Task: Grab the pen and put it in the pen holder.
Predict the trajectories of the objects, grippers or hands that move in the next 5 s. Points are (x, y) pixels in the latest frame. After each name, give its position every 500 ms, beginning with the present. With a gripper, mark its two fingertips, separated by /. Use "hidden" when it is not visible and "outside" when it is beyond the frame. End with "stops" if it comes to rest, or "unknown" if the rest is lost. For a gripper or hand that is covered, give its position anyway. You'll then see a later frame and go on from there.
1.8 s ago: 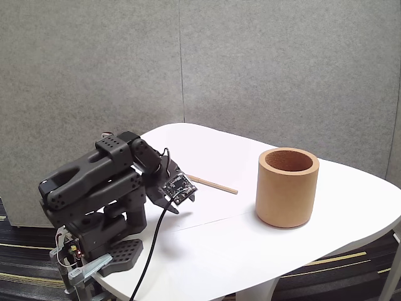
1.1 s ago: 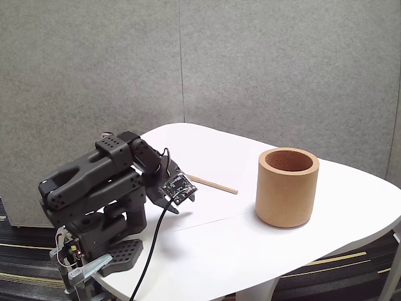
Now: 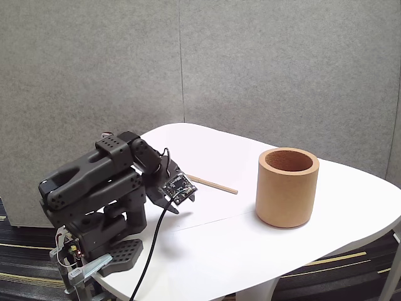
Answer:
wooden pen: (209, 184) (209, 184) (209, 184) (209, 184) (209, 184) (209, 184) (209, 184) (209, 184) (207, 184) (203, 185) (210, 149)
gripper: (178, 217)/(183, 207) (178, 217)/(183, 207) (188, 188)/(192, 178) (205, 152)/(209, 143) (198, 165)/(200, 159) (203, 173)/(206, 167) (195, 188)/(201, 176) (196, 195)/(203, 184) (198, 194)/(199, 193) (198, 194)/(198, 194) (219, 161)/(219, 161)

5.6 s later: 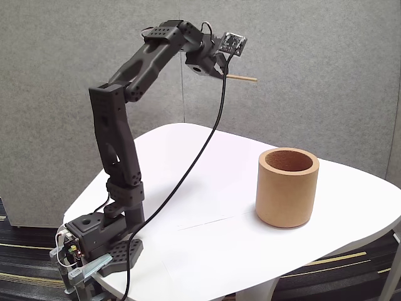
wooden pen: (226, 76) (268, 63) (298, 50) (309, 87) (306, 126) (290, 146) (286, 151) (289, 165) (291, 176) stops
gripper: (226, 82)/(226, 81) (261, 69)/(261, 69) (295, 63)/(295, 63) (302, 92)/(302, 92) (308, 129)/(308, 129) (288, 152)/(288, 151) (287, 153)/(287, 153) (289, 154)/(284, 149) (292, 145)/(287, 140) (286, 69)/(279, 65) (228, 94)/(225, 86)

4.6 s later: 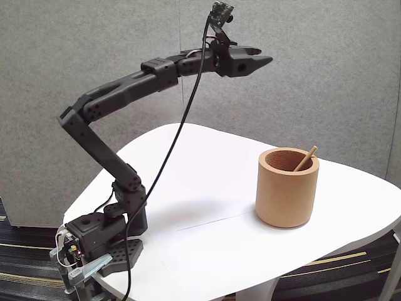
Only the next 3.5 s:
gripper: (274, 60)/(267, 56) (220, 115)/(219, 106) (182, 201)/(186, 193) (171, 223)/(177, 216) (174, 221)/(179, 213) stops

